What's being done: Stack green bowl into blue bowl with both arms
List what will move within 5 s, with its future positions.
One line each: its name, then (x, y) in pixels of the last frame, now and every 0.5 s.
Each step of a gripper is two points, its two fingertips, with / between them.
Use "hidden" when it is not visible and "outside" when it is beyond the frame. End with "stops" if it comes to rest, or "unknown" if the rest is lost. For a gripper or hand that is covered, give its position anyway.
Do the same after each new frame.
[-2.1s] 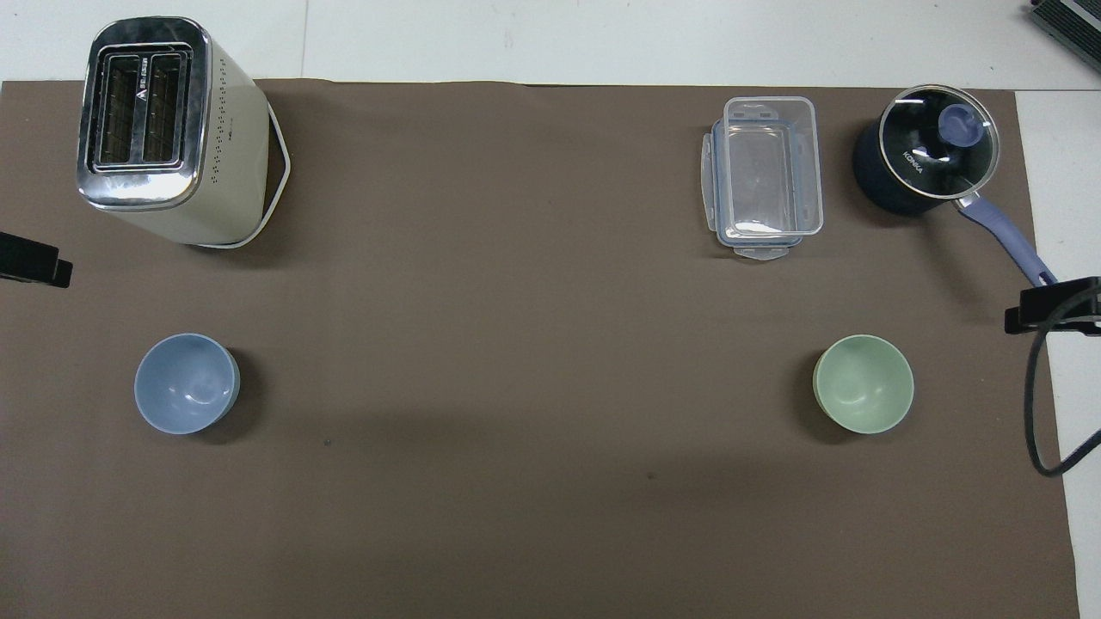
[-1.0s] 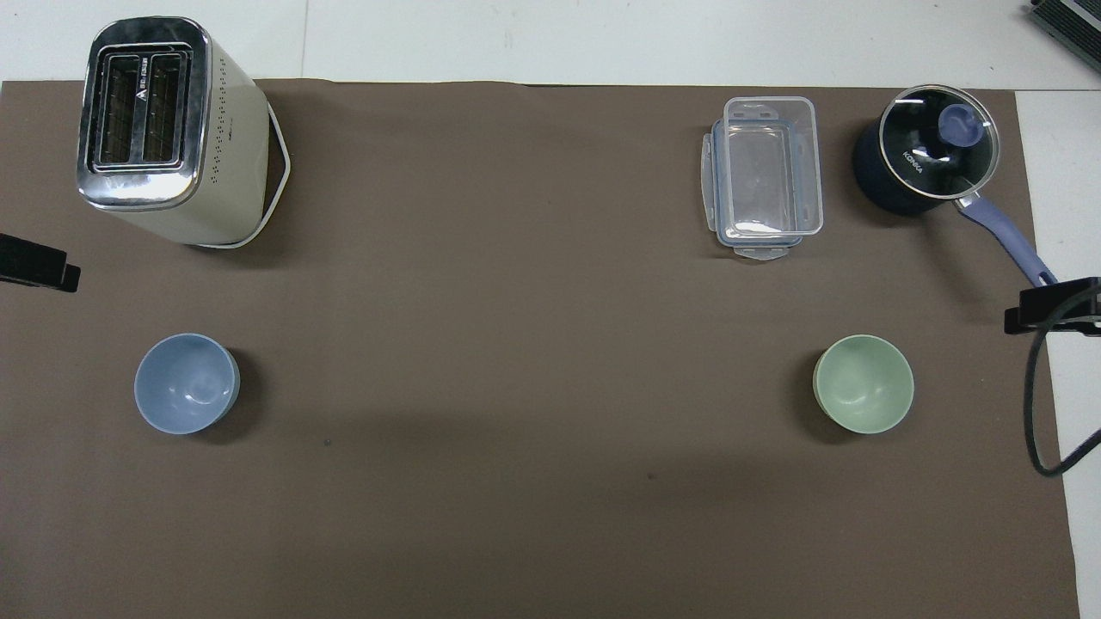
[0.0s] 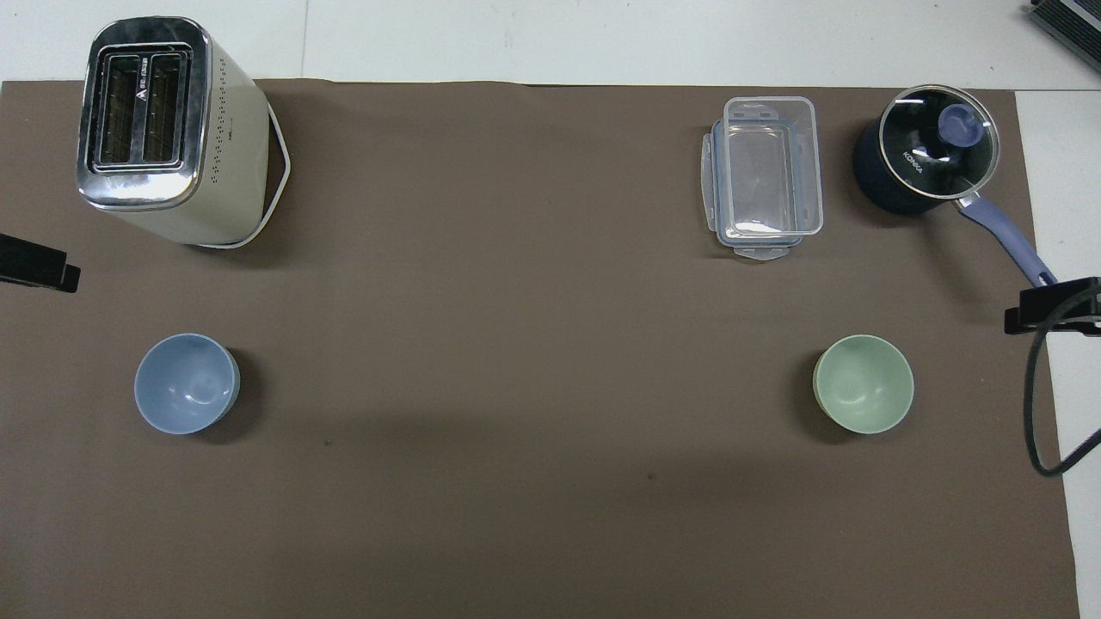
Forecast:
robot's left gripper: (64, 277)/outside (64, 277)/outside (64, 277)/outside (64, 277)/outside (64, 277)/outside (64, 277)/outside (64, 277)/outside (68, 287)/outside (70, 299)/outside (40, 337)/outside (96, 353)/(29, 346)

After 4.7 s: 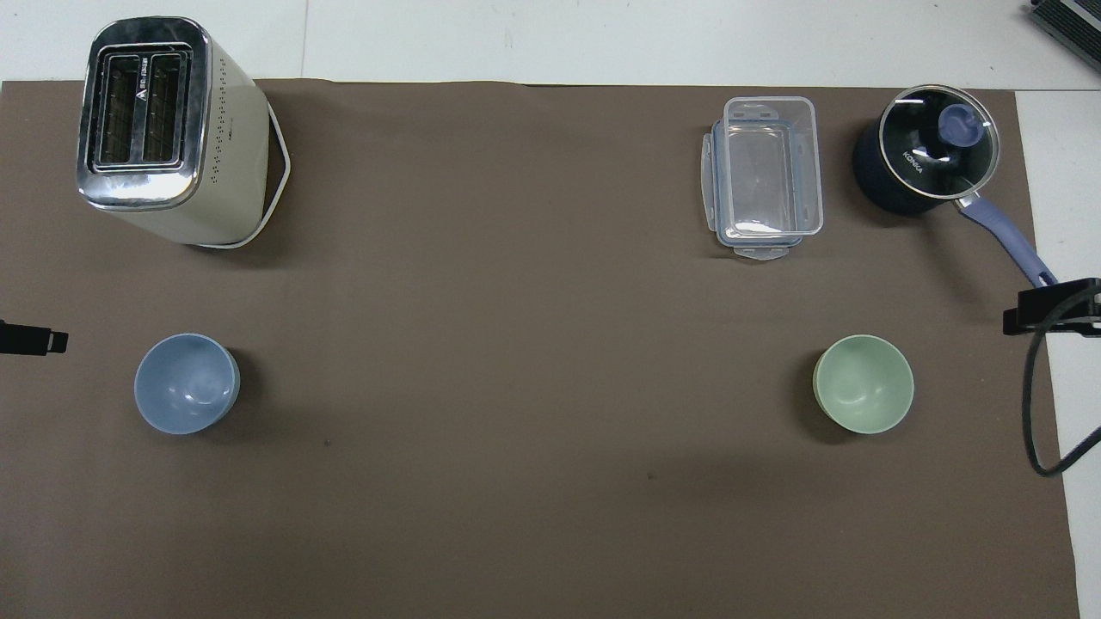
blue bowl: (186, 383) (186, 383) (186, 383) (185, 382) (184, 378) (200, 376) (302, 365) (478, 384) (573, 390) (590, 394) (587, 397)
robot's left gripper: (53, 340)/outside (123, 365)/(61, 356) (153, 371)/(96, 364) (152, 374)/(132, 371) (144, 370)/(142, 369) (156, 365)/(154, 365) (262, 359)/(259, 359) (443, 376)/(440, 376) (534, 389)/(532, 389) (542, 388)/(540, 388) (559, 392)/(529, 392)

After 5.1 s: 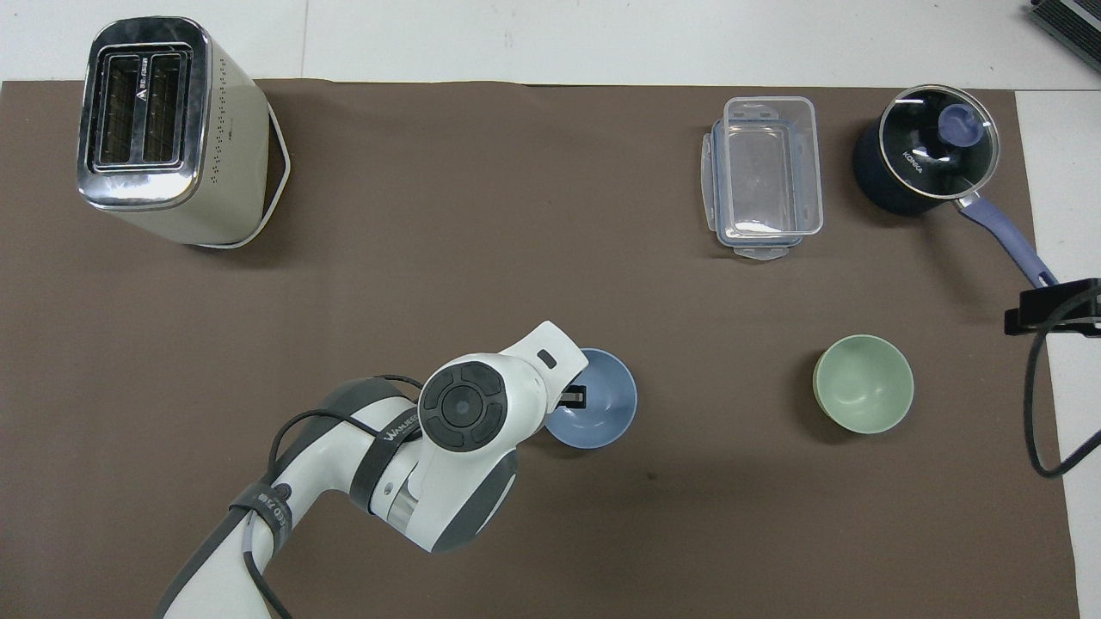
green bowl: (864, 383) (864, 383) (864, 383) (864, 383) (864, 383) (864, 383) (860, 379) (864, 353) (798, 330) (686, 335) (605, 357)
robot's left gripper: (563, 390)/(521, 390) (517, 354)/(450, 352) (301, 319)/(220, 307) (107, 286)/(8, 267) (55, 277)/outside (68, 280)/outside (78, 280)/outside (77, 283)/outside stops
robot's right gripper: outside/(1014, 322) outside/(1004, 319) (1026, 323)/(945, 321) (963, 332)/(895, 334) (939, 356)/(878, 363) (935, 364)/(876, 374) (904, 371)/(891, 372) (910, 354)/(907, 355) (868, 319)/(865, 320) (723, 334)/(719, 335) (662, 354)/(658, 354)

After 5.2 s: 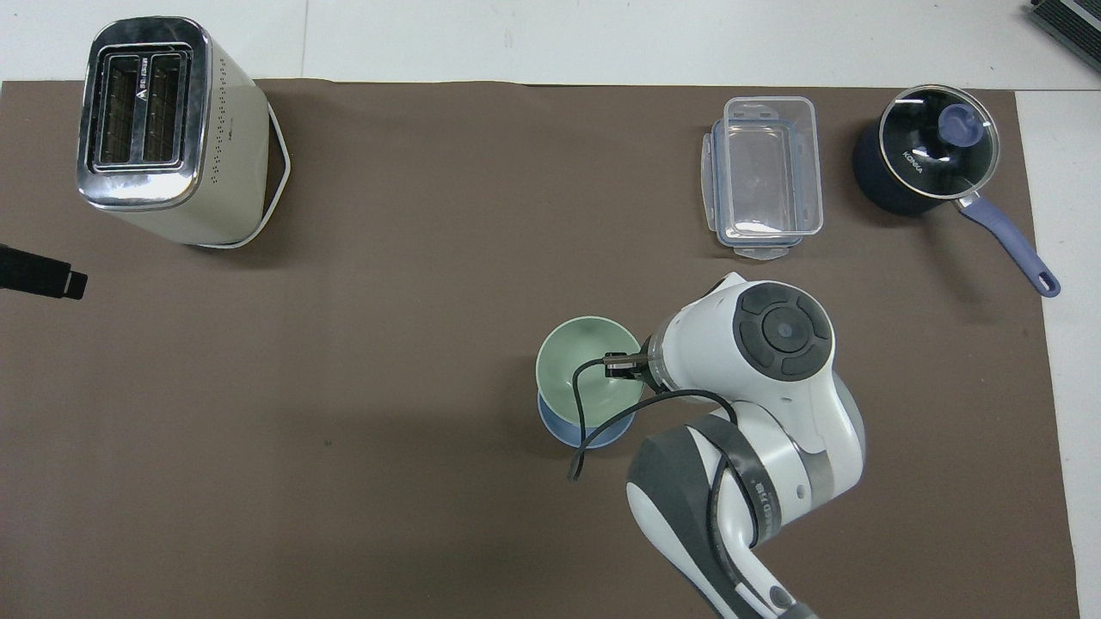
green bowl: (590, 371) (592, 377) (588, 382) (587, 390) stops
robot's right gripper: (643, 371)/(639, 371) (644, 378)/(640, 378) (640, 383)/(636, 383) (638, 390)/(635, 390) (639, 393)/(635, 393) (639, 397)/(636, 397) (642, 397)/(634, 397) (652, 390)/(620, 390) (735, 331)/(665, 325) (866, 319)/(786, 307) (956, 311)/(873, 296)

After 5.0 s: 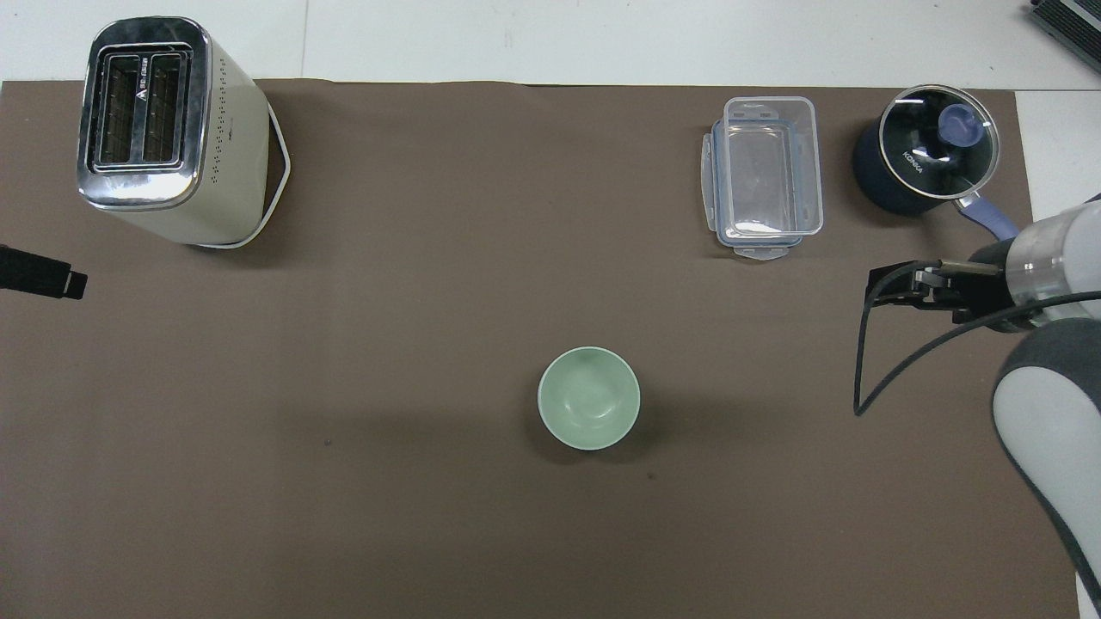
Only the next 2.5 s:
robot's right gripper: (949, 313)/(867, 299) (1046, 308)/(948, 294) (1090, 317)/(989, 303) outside/(1004, 312) outside/(1001, 314) (1098, 328)/(993, 315)

